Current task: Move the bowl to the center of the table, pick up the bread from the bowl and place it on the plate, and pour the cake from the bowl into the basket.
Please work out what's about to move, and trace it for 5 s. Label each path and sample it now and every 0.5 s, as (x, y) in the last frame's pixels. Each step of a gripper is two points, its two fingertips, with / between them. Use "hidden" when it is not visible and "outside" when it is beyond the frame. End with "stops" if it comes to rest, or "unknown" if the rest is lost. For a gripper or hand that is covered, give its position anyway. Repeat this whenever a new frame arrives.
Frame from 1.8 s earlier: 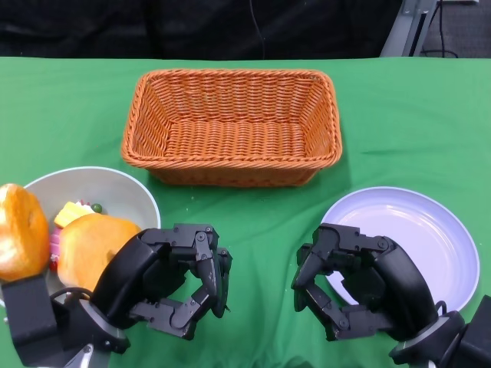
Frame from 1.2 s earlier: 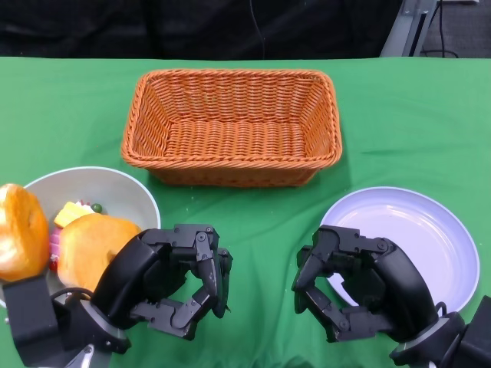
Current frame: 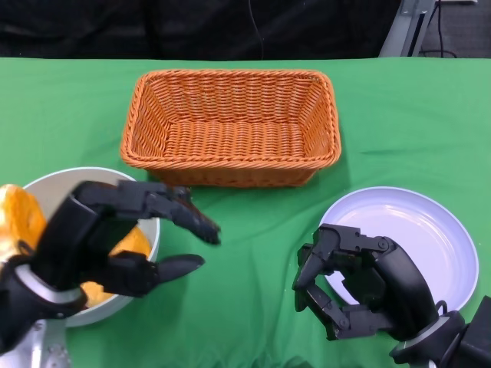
grey bowl: (72, 246) (72, 246) (72, 246) (72, 246) (71, 246) (61, 245) (66, 252) stops
ring-shaped bread: (104, 260) (104, 260) (104, 260) (104, 260) (102, 260) (85, 258) (95, 270) stops
chocolate cake piece: hidden (81, 294) (81, 294) (81, 294) (81, 294) hidden (71, 301) stops
left gripper: (203, 261)/(217, 241) (90, 190)/(98, 94) (8, 72)/(0, 23) (16, 142)/(1, 96) (26, 172)/(9, 130) (31, 184)/(16, 148) (27, 177)/(15, 140) (21, 156)/(4, 108) outside outside (11, 181)/(6, 154)

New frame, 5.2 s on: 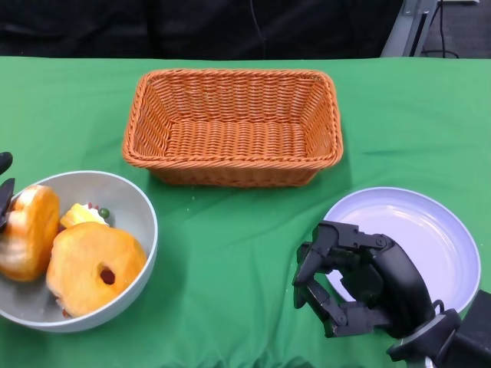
grey bowl: (68, 251) (73, 251) (87, 254) (106, 256) (132, 259) (157, 263) (180, 266) (203, 268) (221, 272) stops
ring-shaped bread: (28, 232) (41, 228) (56, 230) (75, 231) (98, 232) (120, 235) (142, 239) (163, 242) (180, 247) (176, 248) (170, 248)
ring-shaped bread: (97, 269) (100, 270) (113, 274) (131, 277) (157, 280) (182, 285) (205, 288) (228, 290) (247, 295) stops
yellow cake piece: (84, 219) (91, 219) (106, 221) (124, 223) (147, 225) (169, 229) (189, 231) (210, 233) (226, 236) stops
pink cake piece: (63, 249) hidden hidden (102, 252) (125, 253) (147, 256) (167, 258) (188, 260) (204, 263) stops
chocolate cake piece: (72, 300) (74, 300) (87, 302) (104, 304) (129, 307) (152, 311) (175, 313) (197, 315) (215, 319) stops
left gripper: (14, 179)/(11, 155) (33, 168)/(29, 143) (51, 169)/(48, 144) (69, 170)/(66, 144) (90, 171)/(85, 145) (111, 173)/(108, 148) (133, 178)/(130, 153) (154, 183)/(152, 158) (172, 189)/(171, 163) (170, 187)/(165, 150) (156, 161)/(145, 122)

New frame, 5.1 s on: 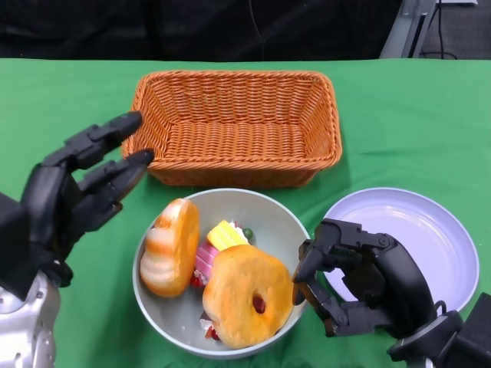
left gripper: (153, 154)/(140, 116) (124, 153)/(121, 130) (97, 167)/(112, 164) (108, 175)/(119, 167) (127, 182)/(131, 164) (105, 169)/(105, 153) (82, 144)/(75, 147) (96, 158)/(85, 159) (106, 173)/(87, 172) (95, 176)/(76, 177) (93, 183)/(78, 190)
right gripper: (302, 273)/(296, 304) (298, 263)/(285, 276) (291, 251)/(268, 236) (263, 247)/(223, 211) (229, 245)/(172, 191) (208, 249)/(146, 201) (199, 258)/(138, 212) (199, 268)/(136, 226) (196, 271)/(134, 231) (194, 272)/(134, 234) (193, 276)/(134, 243)

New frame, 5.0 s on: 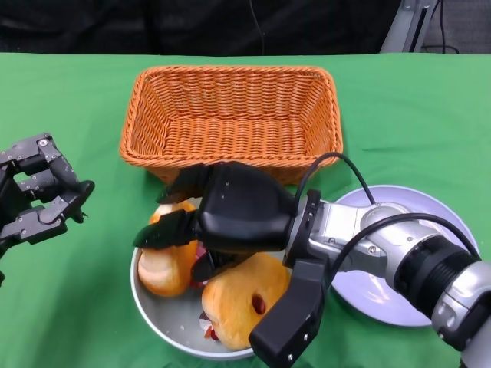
ring-shaped bread: (169, 248) (172, 252) (174, 255) (174, 252) (175, 248) (177, 245) (179, 243) stops
left gripper: (93, 183)/(78, 190) (77, 180)/(78, 188) (72, 182)/(80, 187) (74, 184)/(81, 190) (77, 186)/(81, 190) (83, 188)/(81, 191) (90, 191)/(81, 191) (90, 193)/(83, 184) (89, 193)/(86, 183) (88, 197)/(85, 191) (87, 198)/(81, 199)
right gripper: (193, 276)/(134, 243) (184, 280)/(139, 256) (180, 280)/(143, 266) (175, 273)/(143, 265) (172, 269)/(140, 259) (172, 267)/(137, 252) (173, 265)/(133, 246) (174, 274)/(122, 225) (186, 275)/(133, 210) (202, 268)/(156, 207) (202, 266)/(156, 202)

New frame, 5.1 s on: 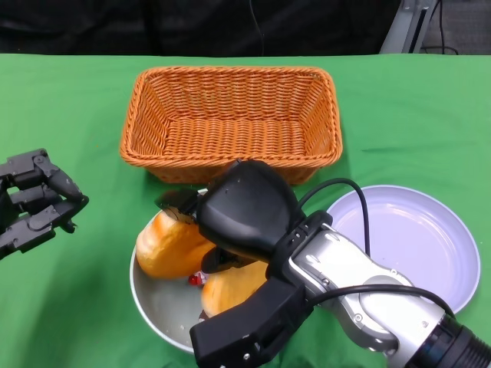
ring-shaped bread: (181, 239) (178, 241) (178, 244) (179, 245) (178, 246) (176, 243) (171, 235) (173, 228) (188, 222) (218, 200) (248, 193)
ring-shaped bread: (248, 295) (246, 294) (248, 290) (249, 287) (251, 284) stops
chocolate cake piece: (217, 320) (217, 318) (218, 316) (220, 315) (222, 313) stops
left gripper: (87, 199)/(81, 200) (91, 197)/(81, 197) (82, 194)/(81, 196) (71, 191)/(81, 195) (79, 193)/(79, 196) (91, 199)/(76, 197) (94, 200)/(84, 194) (85, 196)/(89, 191) (68, 193)/(81, 195) (70, 193)/(80, 194) (72, 193)/(82, 196)
right gripper: (203, 266)/(156, 202) (196, 271)/(150, 206) (193, 258)/(149, 211) (193, 245)/(150, 214) (188, 245)/(146, 215) (184, 243)/(142, 213) (181, 235)/(138, 204) (185, 228)/(142, 195) (199, 223)/(160, 192) (232, 208)/(201, 173) (263, 199)/(232, 155)

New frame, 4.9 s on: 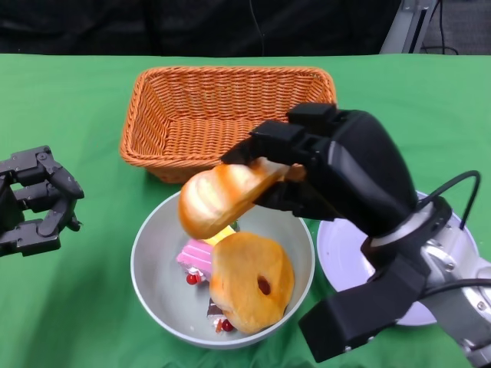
ring-shaped bread: (239, 195) (284, 188) (331, 195) (378, 221) (398, 234) (404, 238) (401, 247) (398, 256) (386, 254) (364, 240) (361, 238)
left gripper: (72, 193)/(82, 196) (73, 193)/(83, 196) (75, 190)/(84, 193) (75, 187)/(84, 191) (76, 186)/(85, 189) (78, 185)/(87, 189) (78, 185)/(88, 188) (78, 185)/(88, 188) (79, 186)/(89, 190) (81, 187)/(91, 190) (92, 192)/(100, 178)
right gripper: (253, 201)/(221, 159) (300, 194)/(274, 146) (346, 203)/(327, 151) (393, 229)/(378, 178) (411, 241)/(402, 192) (415, 242)/(410, 197) (412, 248)/(407, 206) (409, 254)/(404, 214) (406, 254)/(395, 212) (403, 254)/(390, 200) (399, 250)/(387, 192)

